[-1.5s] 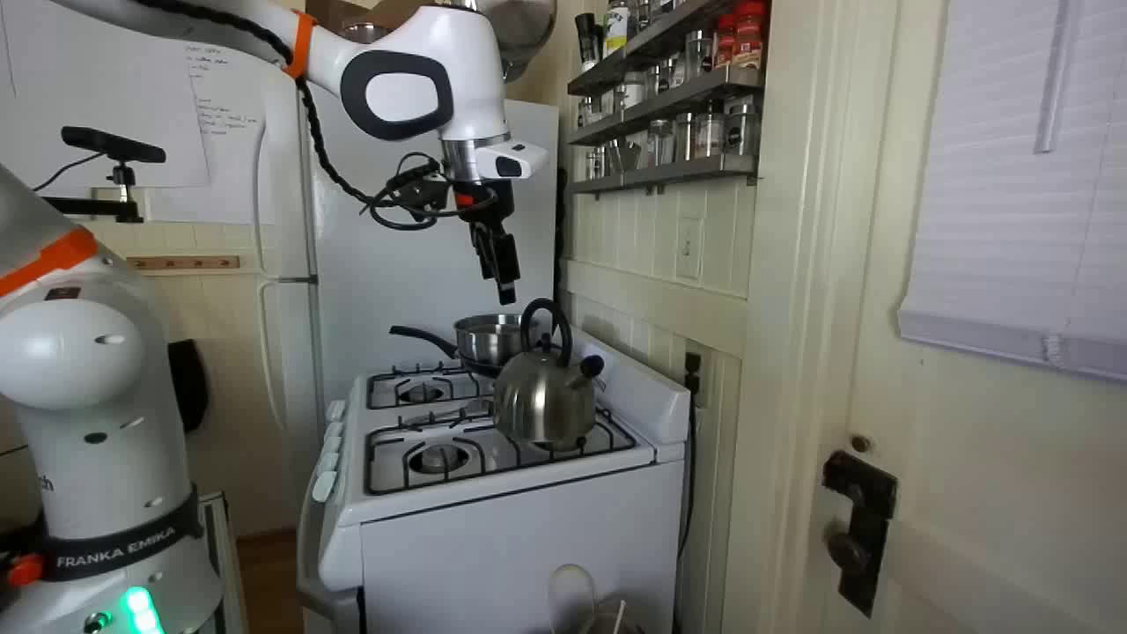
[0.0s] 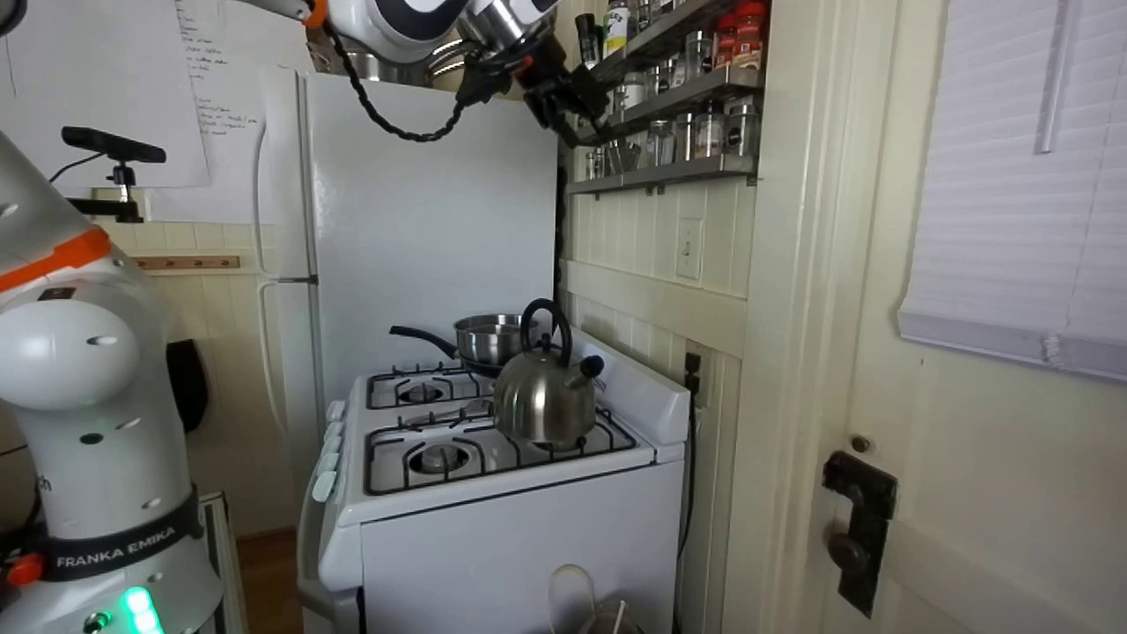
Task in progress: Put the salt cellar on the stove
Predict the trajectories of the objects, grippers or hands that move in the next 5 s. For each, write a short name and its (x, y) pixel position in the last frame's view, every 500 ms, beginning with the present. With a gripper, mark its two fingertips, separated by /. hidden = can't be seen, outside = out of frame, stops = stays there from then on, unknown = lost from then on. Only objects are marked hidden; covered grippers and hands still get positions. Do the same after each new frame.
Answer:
gripper: (610, 140)/(577, 147) (638, 59)/(604, 75) (646, 58)/(612, 73) (677, 9)/(645, 39) (685, 17)/(655, 46) (684, 20)/(653, 45) (704, 25)/(672, 45) (709, 38)/(676, 54) (712, 33)/(679, 52) (717, 37)/(684, 55) (715, 48)/(698, 58)

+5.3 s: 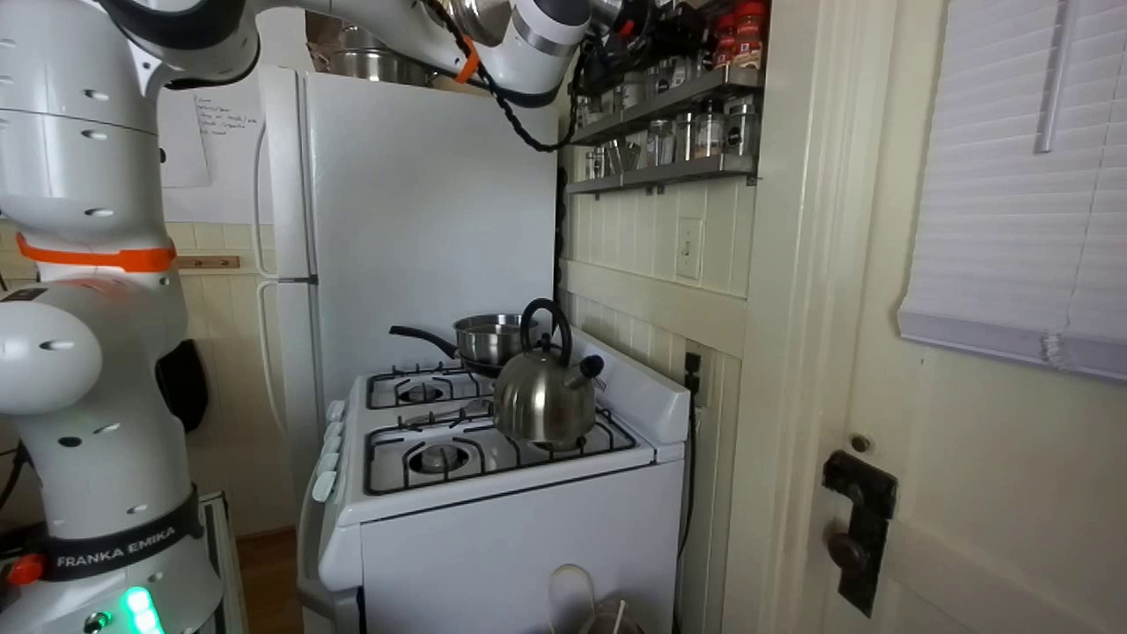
clear glass salt cellar: (697, 60) (684, 59) (662, 64) (631, 78) (596, 101) (559, 126) (526, 149) (513, 159) (427, 196) (404, 235) (398, 248)
gripper: (714, 46)/(697, 56) (697, 29)/(682, 40) (673, 42)/(659, 53) (650, 61)/(636, 71) (588, 73)/(572, 76) (542, 88)/(524, 88) (542, 144)/(525, 146) (528, 155)/(511, 156) (437, 192)/(418, 188) (420, 241)/(400, 238) (421, 240)/(401, 238)

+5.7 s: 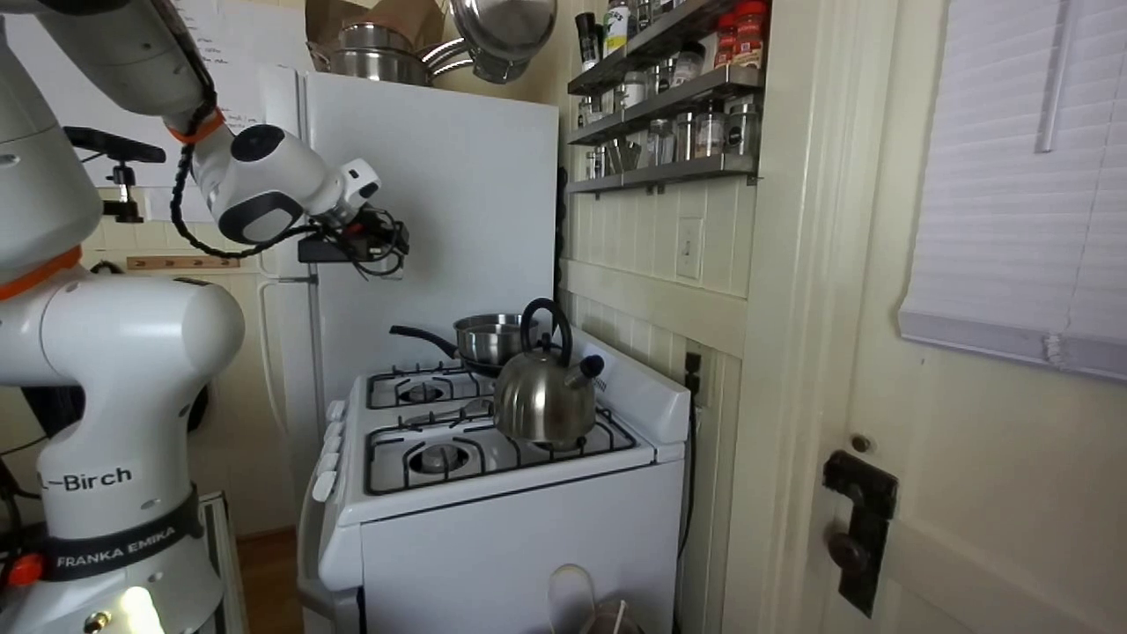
clear glass salt cellar: (393, 257) (395, 262) (398, 268) (403, 304) (396, 317) (405, 326) (409, 344) (413, 365) (419, 375) (426, 379) (421, 390)
gripper: (405, 250)/(386, 251) (411, 238)/(393, 238) (410, 260)/(394, 257) (416, 298)/(404, 292) (409, 312)/(399, 305) (417, 319)/(407, 312) (431, 349)/(423, 342) (429, 363)/(422, 354) (435, 361)/(428, 352) (444, 367)/(439, 358) (437, 384)/(431, 374)

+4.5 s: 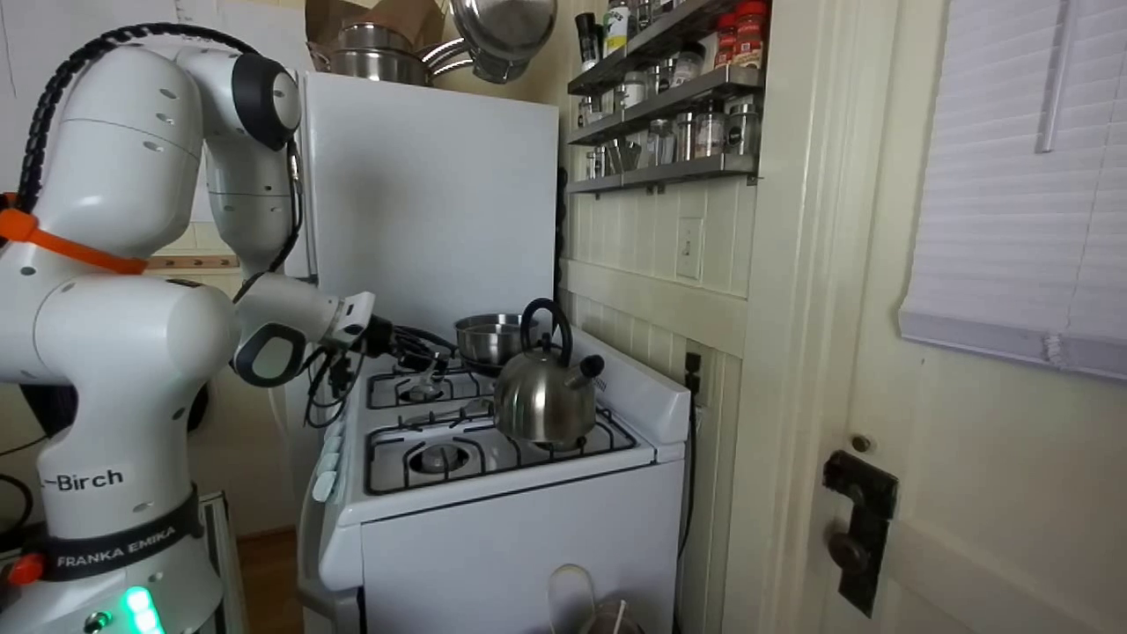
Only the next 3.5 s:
gripper: (444, 367)/(439, 358) (437, 383)/(432, 373) (437, 389)/(432, 379) (433, 394)/(423, 376) (422, 392)/(412, 372) (388, 379)/(387, 358) (374, 359)/(370, 336) (359, 377)/(349, 351)

